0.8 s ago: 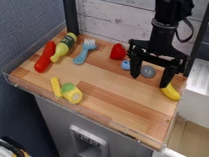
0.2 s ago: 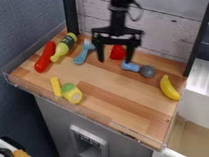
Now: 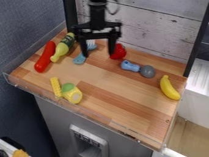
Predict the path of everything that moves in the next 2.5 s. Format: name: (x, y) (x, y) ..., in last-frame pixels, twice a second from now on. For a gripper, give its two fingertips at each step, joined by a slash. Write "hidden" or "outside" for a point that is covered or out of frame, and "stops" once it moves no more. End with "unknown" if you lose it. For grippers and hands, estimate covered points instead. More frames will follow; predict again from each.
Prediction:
black robot gripper: (86, 57)/(112, 55) (65, 44)/(87, 42) (61, 39)/(81, 38) (62, 38)/(82, 37) (62, 41)/(82, 40) (61, 44)/(80, 42)

